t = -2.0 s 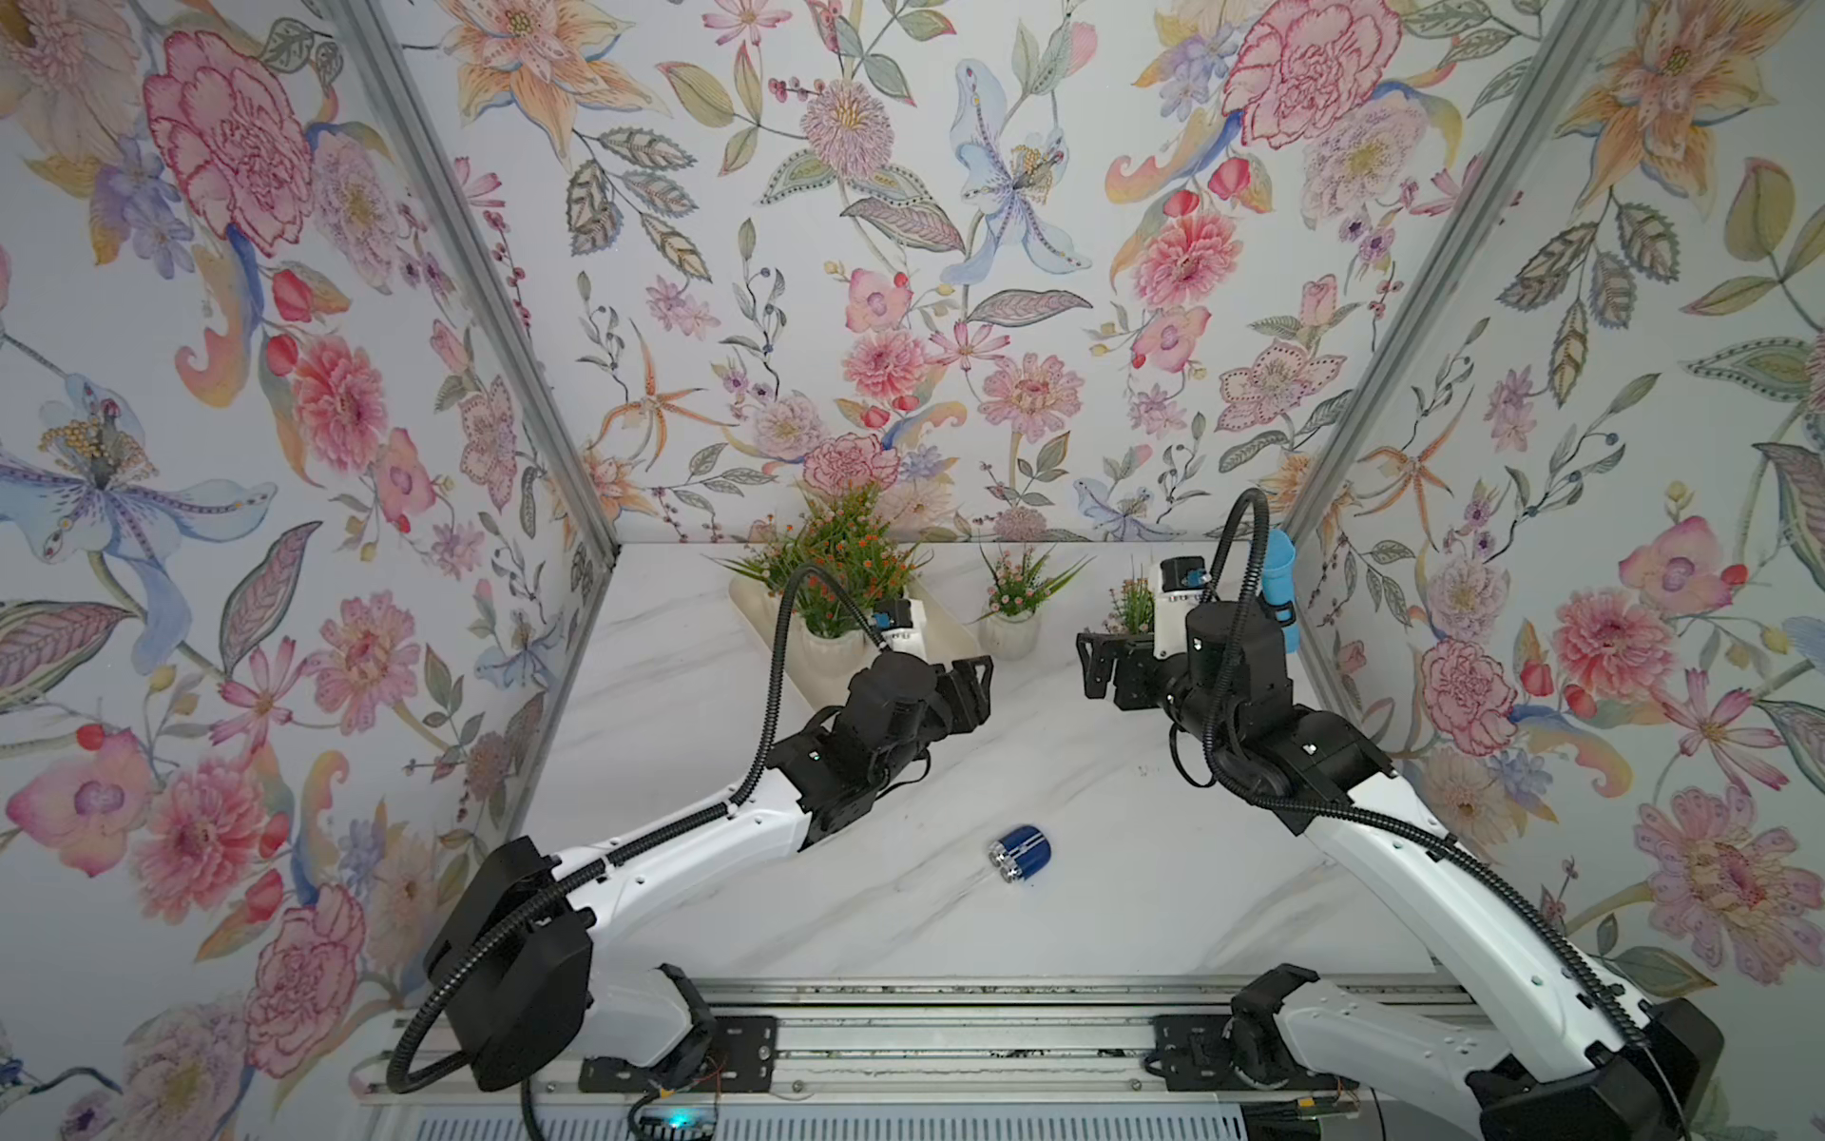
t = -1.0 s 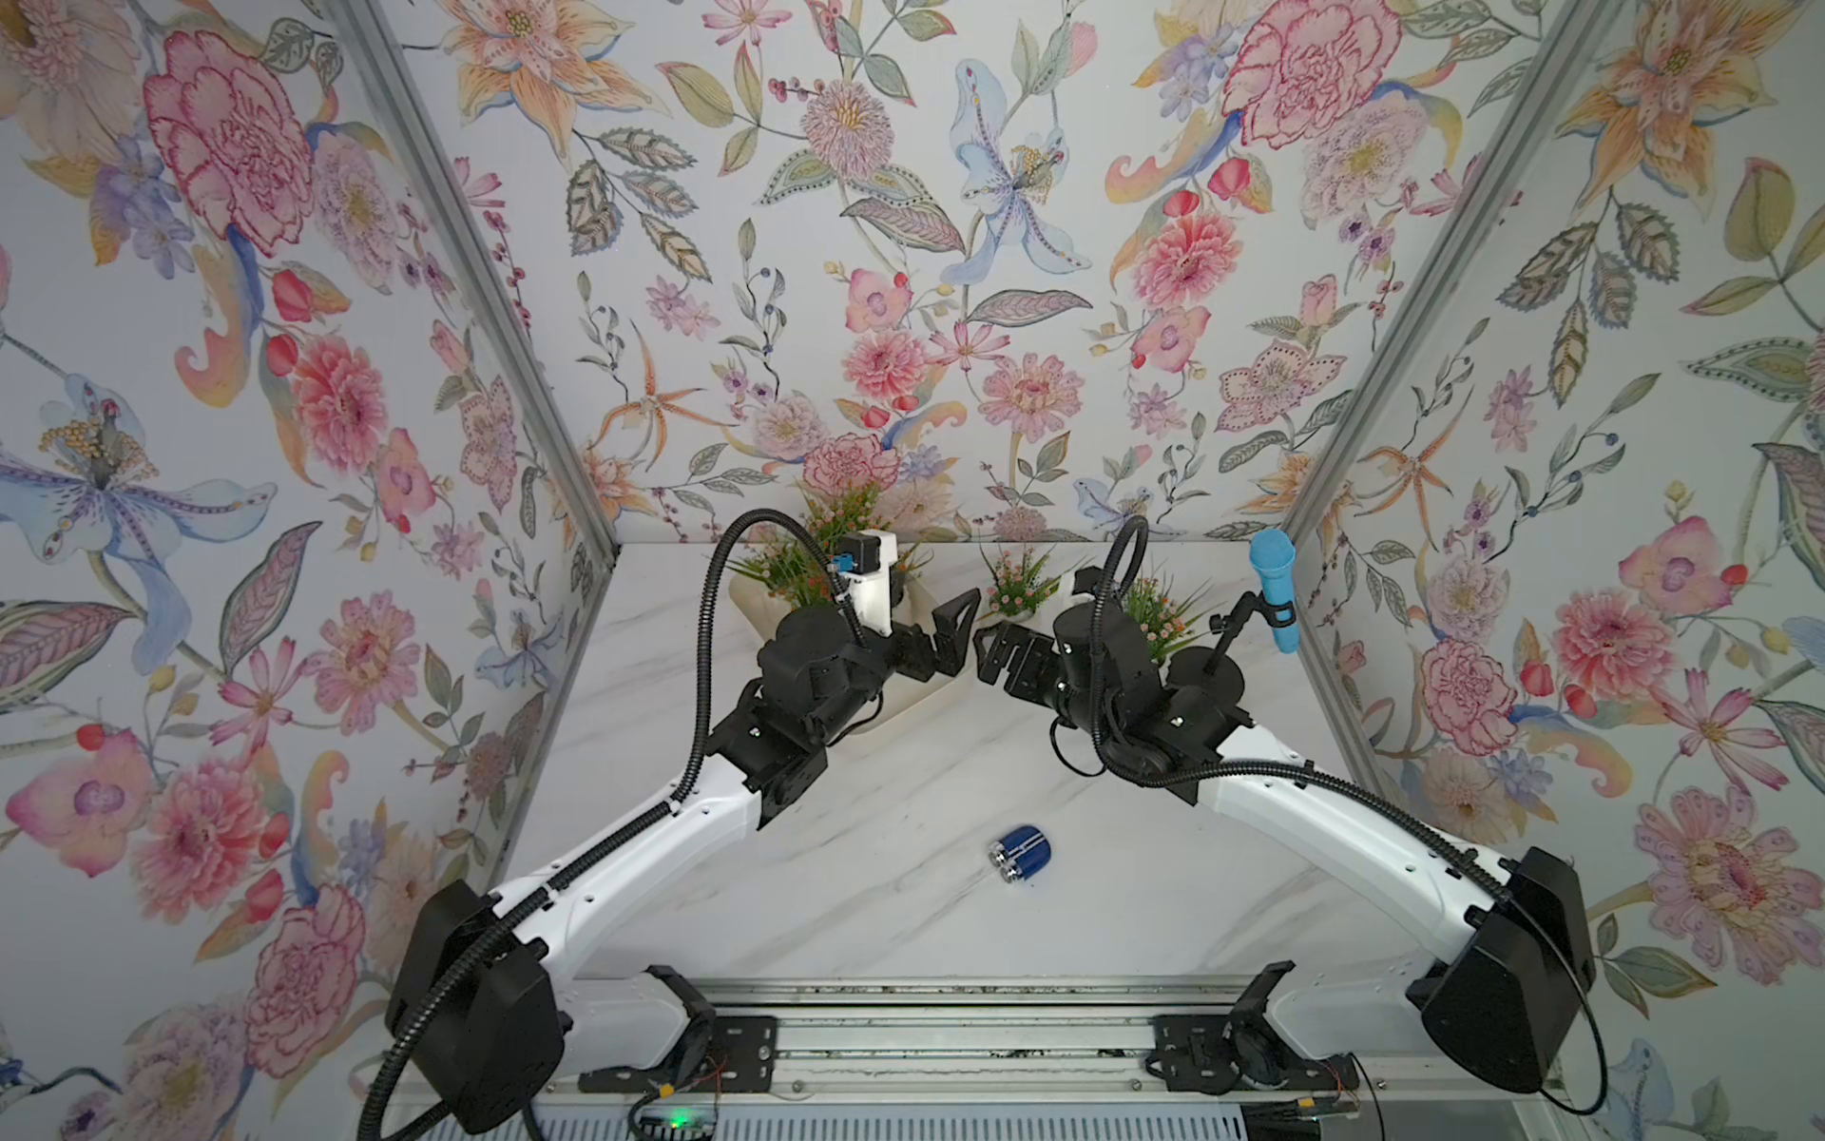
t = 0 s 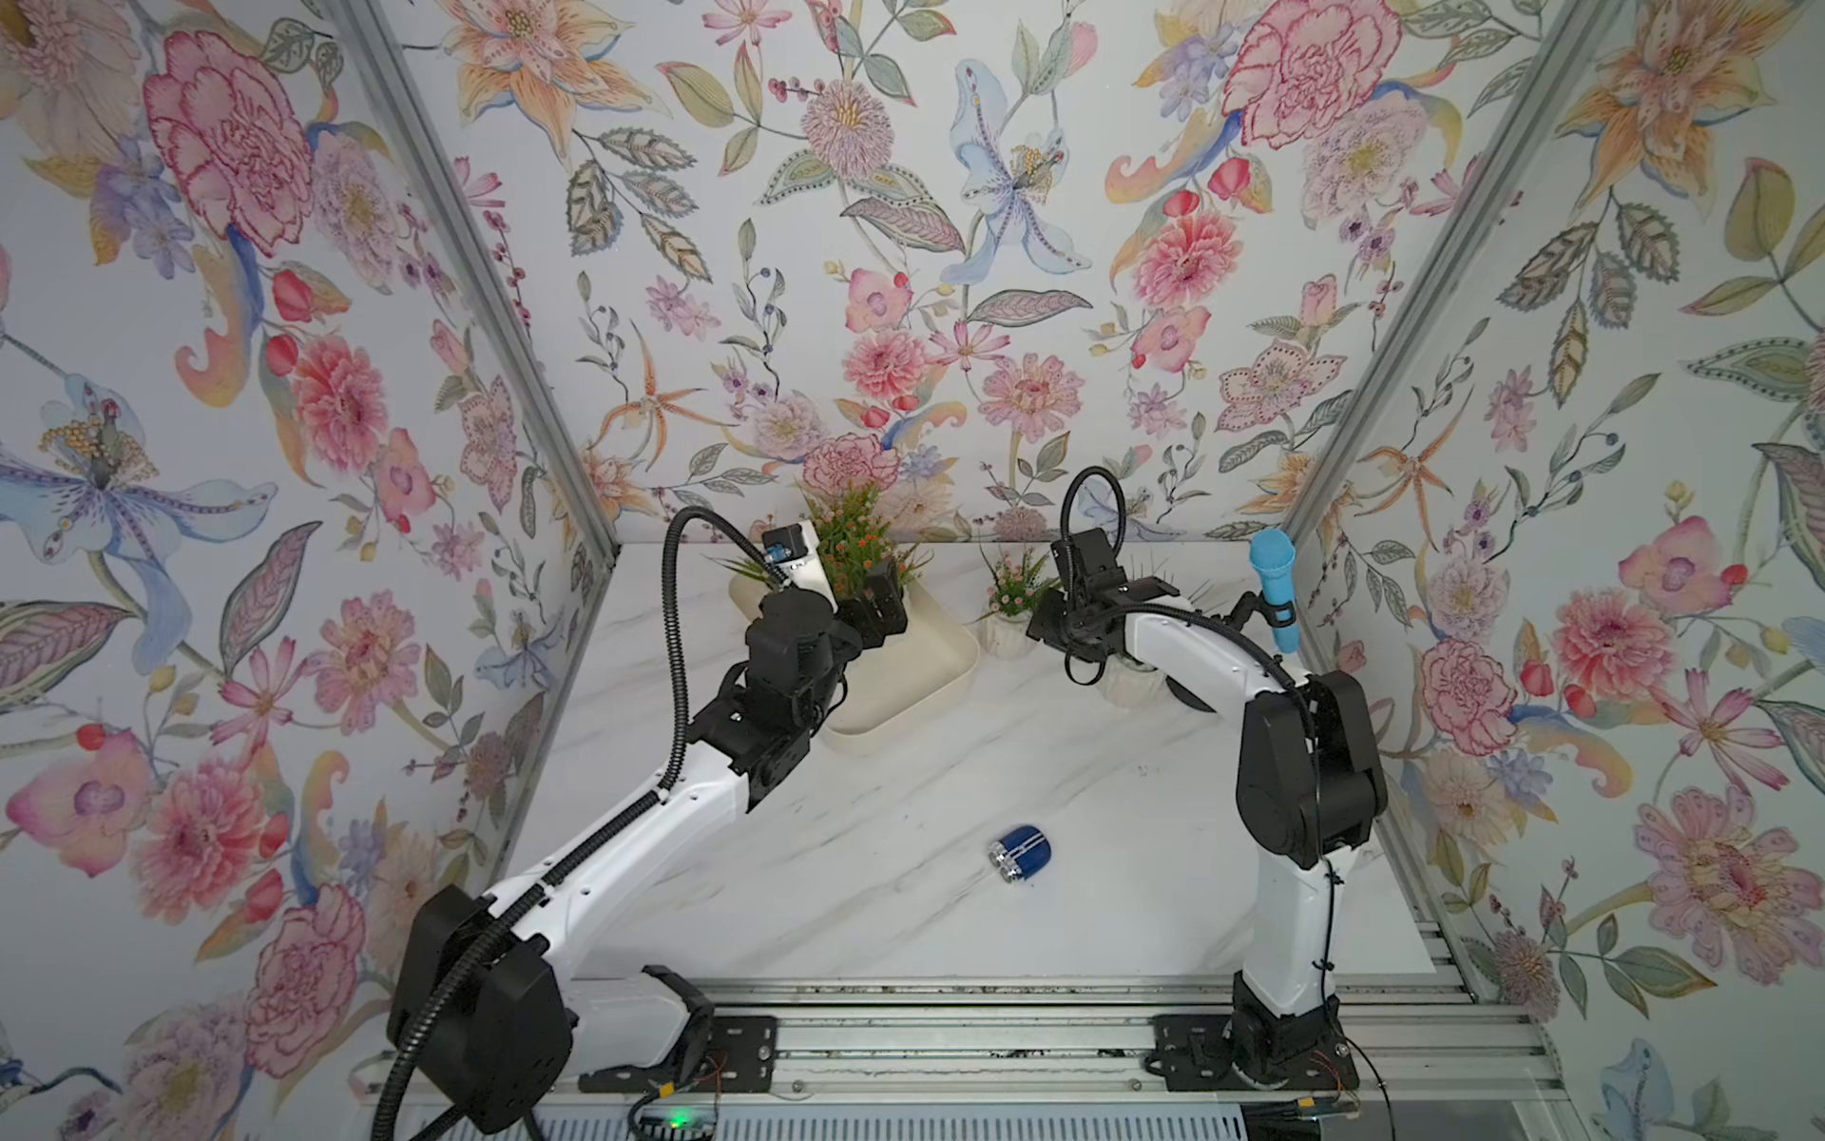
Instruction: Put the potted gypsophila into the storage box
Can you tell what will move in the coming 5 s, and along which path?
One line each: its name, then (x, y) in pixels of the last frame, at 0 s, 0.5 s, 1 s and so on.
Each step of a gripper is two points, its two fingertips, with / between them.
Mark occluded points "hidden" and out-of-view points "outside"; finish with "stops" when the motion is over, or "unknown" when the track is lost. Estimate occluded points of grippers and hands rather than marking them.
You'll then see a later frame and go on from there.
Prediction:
potted pale pink gypsophila: (1015, 608) (1015, 608) (1015, 608) (1015, 609) (1018, 610) (1029, 596) (956, 606) (872, 658) (851, 680) stops
robot's left gripper: (817, 578)/(892, 563) (815, 567)/(891, 551) (812, 563)/(887, 546) (815, 567)/(889, 547) (840, 575)/(912, 556) (884, 585)/(959, 569) (839, 595)/(917, 582) (709, 630)/(790, 606) (704, 638)/(787, 617) (714, 633)/(796, 615) (775, 597)/(853, 590)
robot's right gripper: (1033, 624)/(1065, 637) (1022, 615)/(1046, 625) (1024, 609)/(1041, 615) (1033, 609)/(1039, 611) (1032, 609)/(1038, 610) (1057, 587)/(1063, 589) (979, 599)/(984, 599) (880, 654)/(886, 653) (872, 668)/(878, 667) (865, 663)/(887, 658) (957, 624)/(990, 621)

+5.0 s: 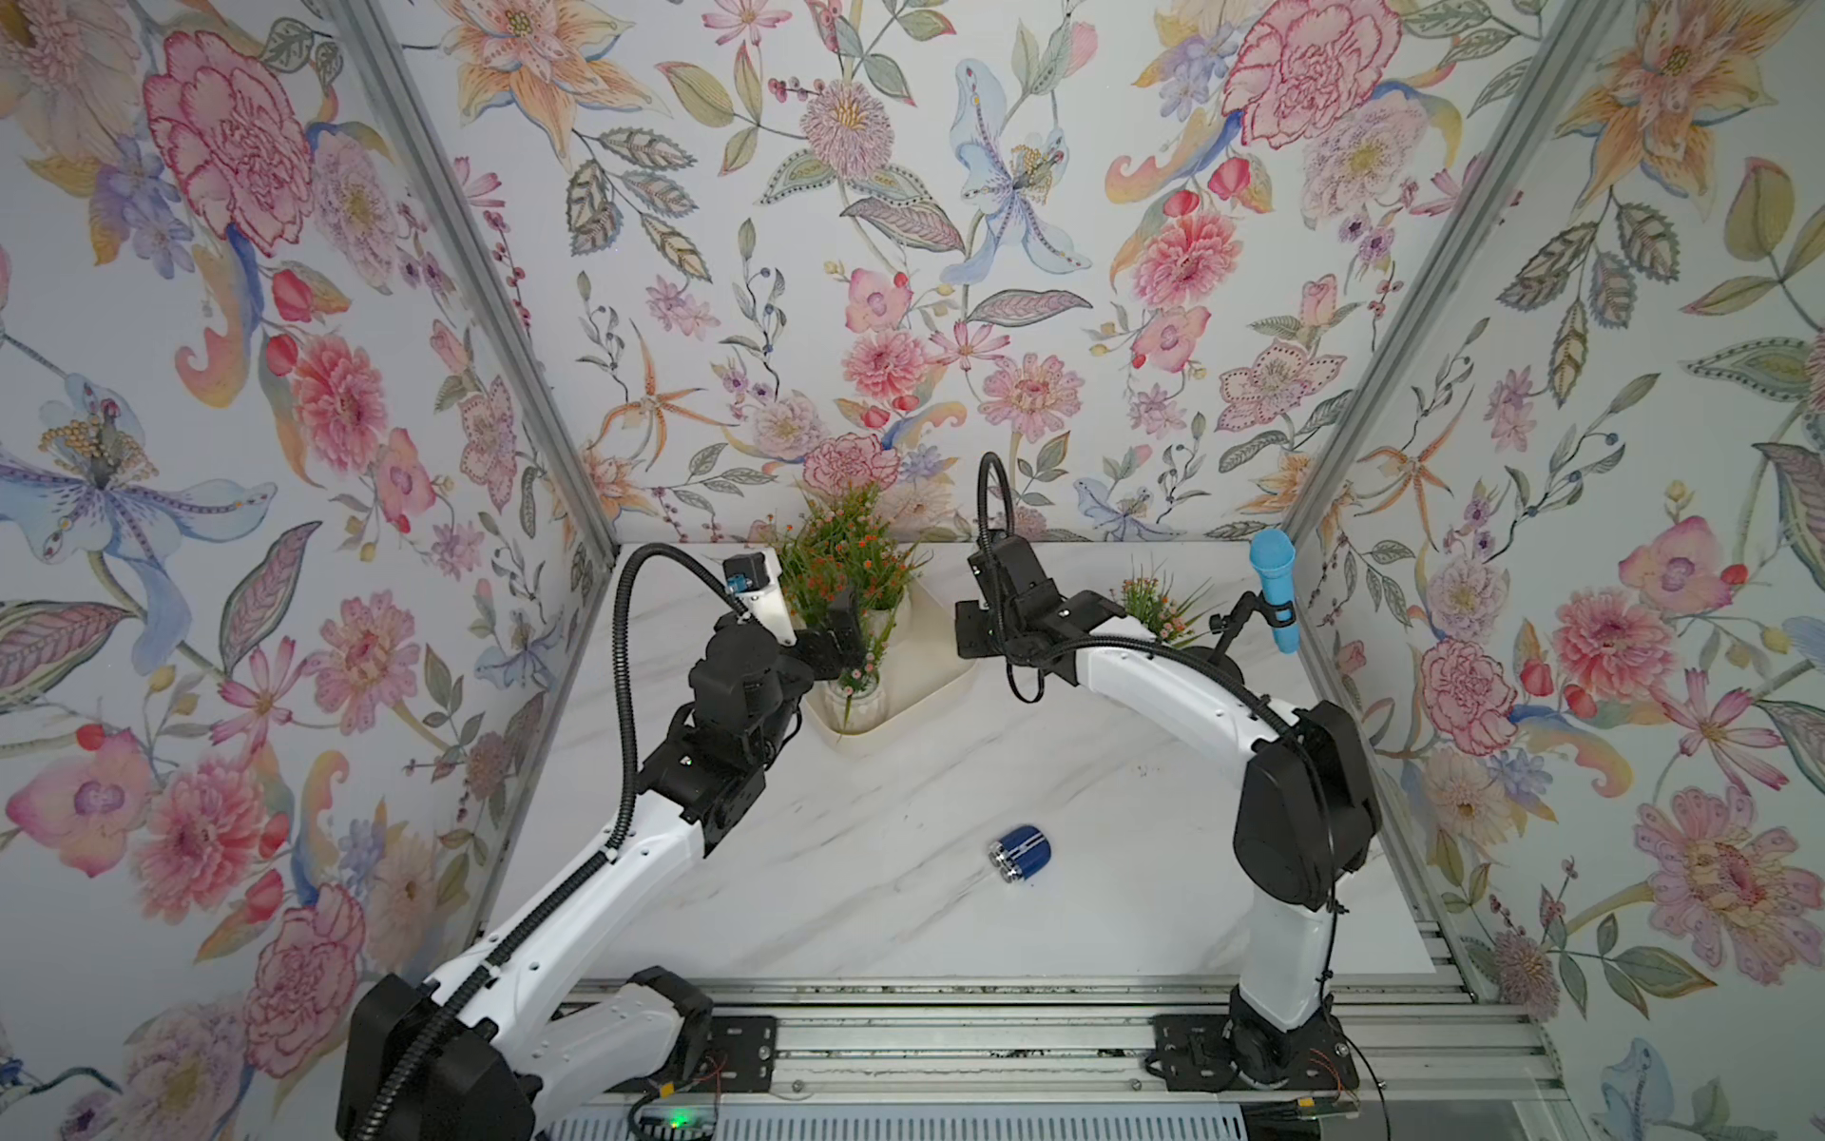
potted red and white gypsophila: (1141, 642) (1141, 642) (1141, 642) (1139, 642) (1138, 642) (1135, 643) (1133, 645) (1132, 646) (1118, 652) (1088, 642) (993, 614)
robot's left gripper: (775, 597)/(853, 590) (819, 567)/(895, 564) (863, 552)/(936, 552) (878, 555)/(953, 555) (873, 558)/(949, 557) (871, 562)/(947, 561) (866, 562)/(943, 561) (863, 565)/(940, 565) (855, 560)/(934, 563) (846, 572)/(925, 578) (794, 582)/(875, 584)
robot's right gripper: (957, 624)/(990, 621) (1130, 648)/(1173, 661) (1207, 682)/(1239, 701) (1176, 656)/(1201, 670) (1152, 657)/(1177, 667) (1153, 665)/(1173, 678) (1158, 669)/(1167, 675) (1160, 673)/(1165, 677) (1144, 679)/(1149, 682) (1125, 678)/(1130, 679) (1026, 619)/(1031, 619)

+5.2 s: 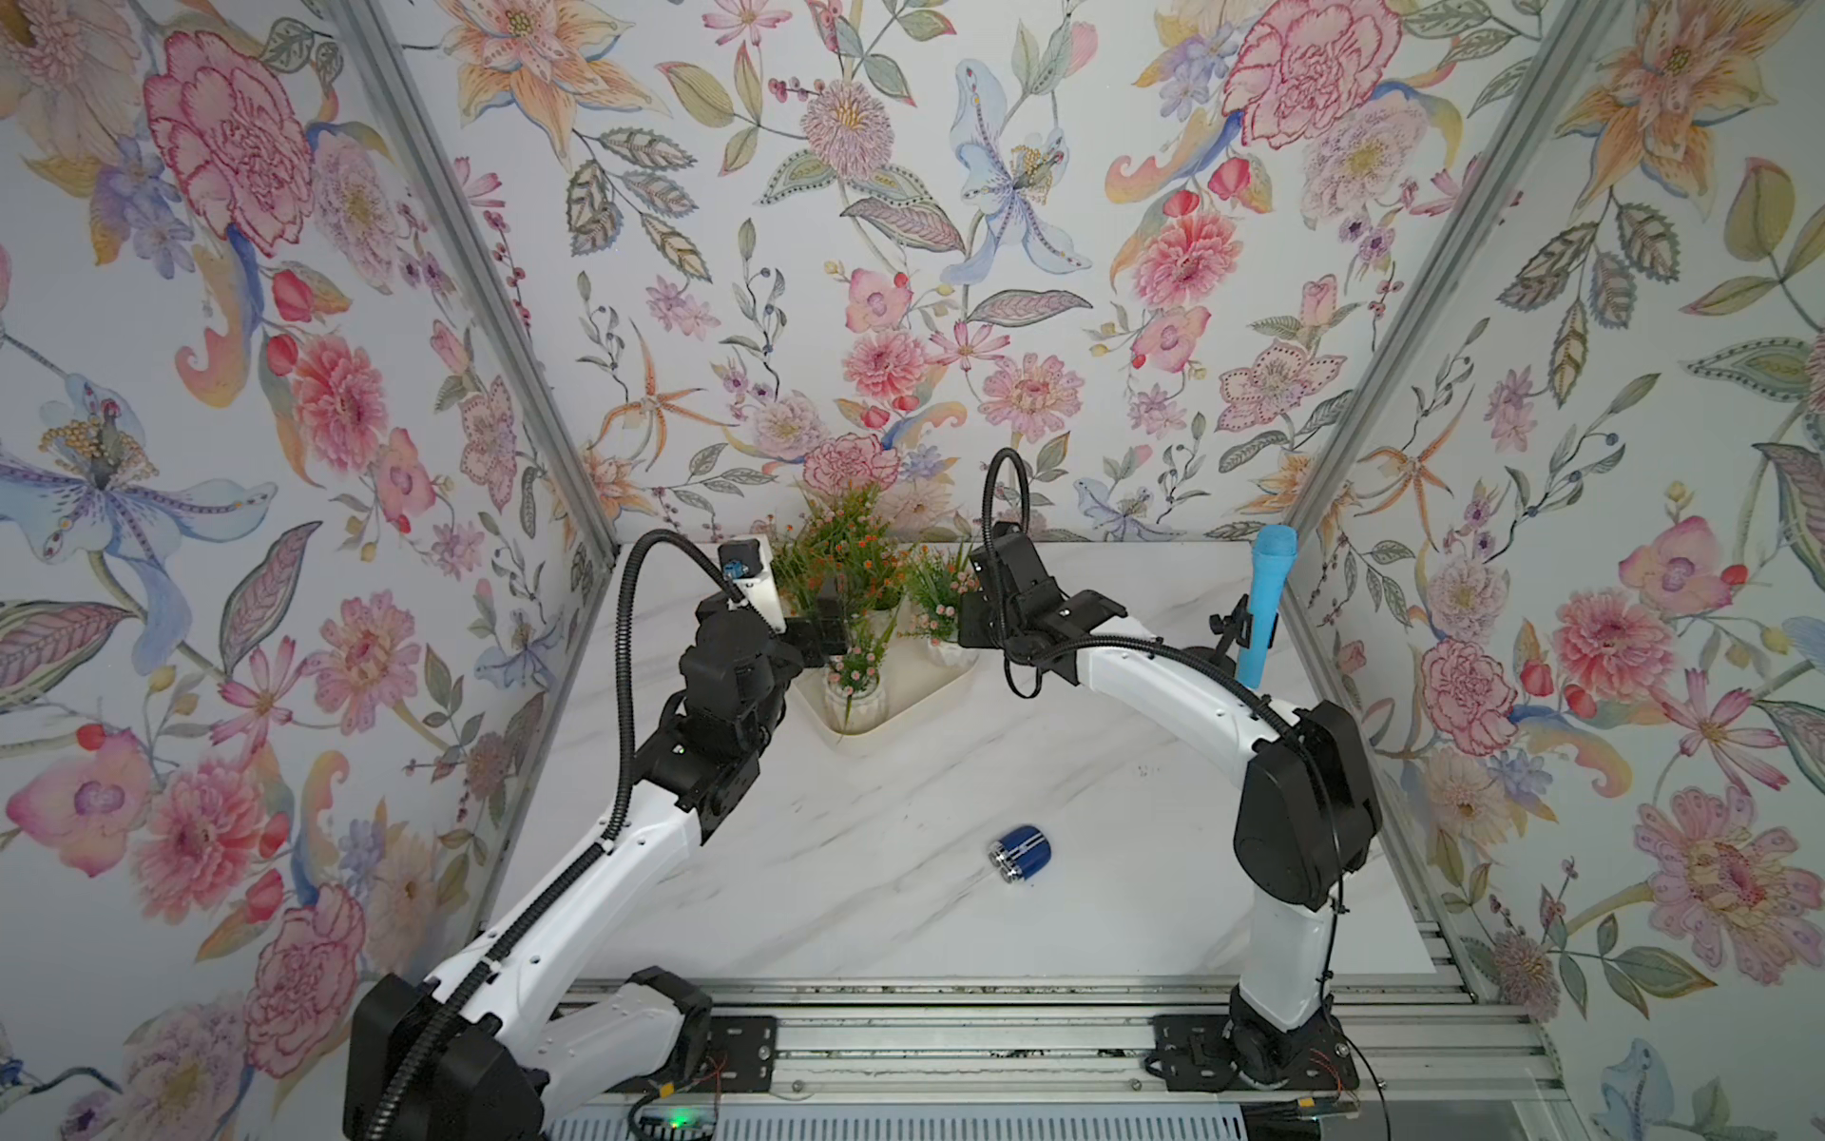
potted pale pink gypsophila: (856, 676) (856, 676) (856, 676) (856, 676) (856, 676) (865, 682) (912, 712) (960, 741) (985, 750) stops
potted red and white gypsophila: (944, 608) (901, 633) (907, 636) (915, 636) (915, 636) (924, 641) (967, 665) (1009, 688) (1036, 698) stops
cream storage box: (853, 645) (853, 645) (853, 645) (853, 645) (853, 645) (861, 650) (901, 676) (941, 702) (965, 713) stops
potted plant with orange flowers: (827, 599) (827, 599) (827, 599) (827, 599) (827, 599) (835, 604) (878, 629) (921, 654) (945, 662) stops
potted spiky green plant: (776, 579) (776, 579) (776, 579) (776, 579) (776, 579) (784, 583) (826, 605) (867, 626) (886, 636) stops
potted bushy yellow-green plant: (850, 551) (850, 551) (850, 551) (850, 551) (850, 551) (857, 554) (891, 572) (925, 590) (946, 593) stops
robot's left gripper: (752, 583)/(835, 579) (722, 594)/(806, 586) (718, 597)/(801, 588) (712, 605)/(795, 593) (720, 607)/(800, 592) (715, 608)/(796, 592) (726, 610)/(806, 597) (755, 604)/(831, 594) (781, 588)/(855, 580) (781, 586)/(855, 577) (698, 630)/(776, 608)
robot's right gripper: (975, 612)/(980, 612) (932, 633)/(937, 632) (943, 640)/(948, 640) (943, 617)/(970, 620) (973, 615)/(999, 619) (960, 660)/(982, 660) (981, 666)/(983, 666) (1062, 700)/(1064, 700) (1100, 711)/(1102, 711) (1108, 704)/(1139, 715) (1176, 665)/(1250, 698)

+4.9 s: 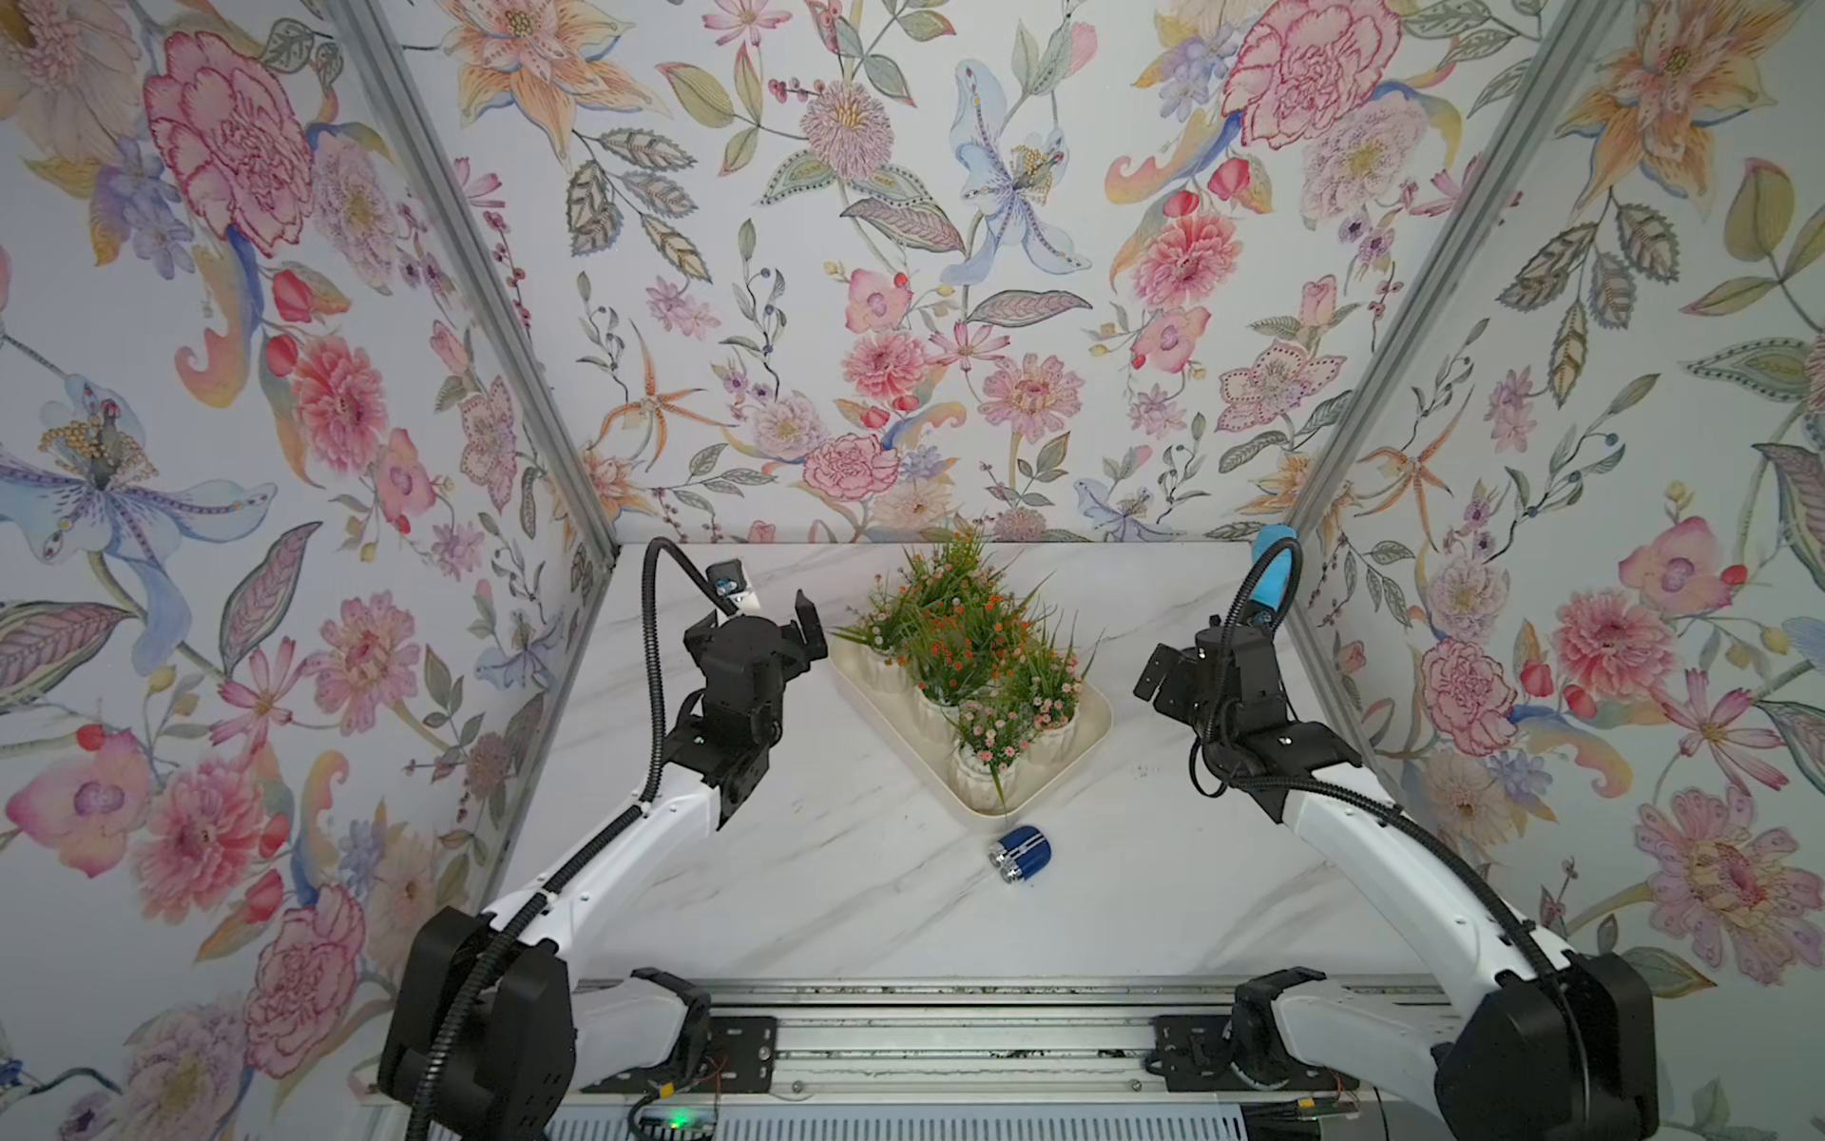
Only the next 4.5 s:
robot's left gripper: (722, 612)/(800, 595) (623, 721)/(702, 691) (594, 768)/(672, 734) (602, 729)/(677, 700) (623, 709)/(699, 693) stops
robot's right gripper: (1153, 659)/(1225, 689) (1251, 726)/(1330, 772) (1256, 773)/(1336, 820) (1269, 779)/(1349, 829) (1230, 750)/(1309, 784) (1199, 728)/(1274, 749) (1173, 705)/(1246, 713) stops

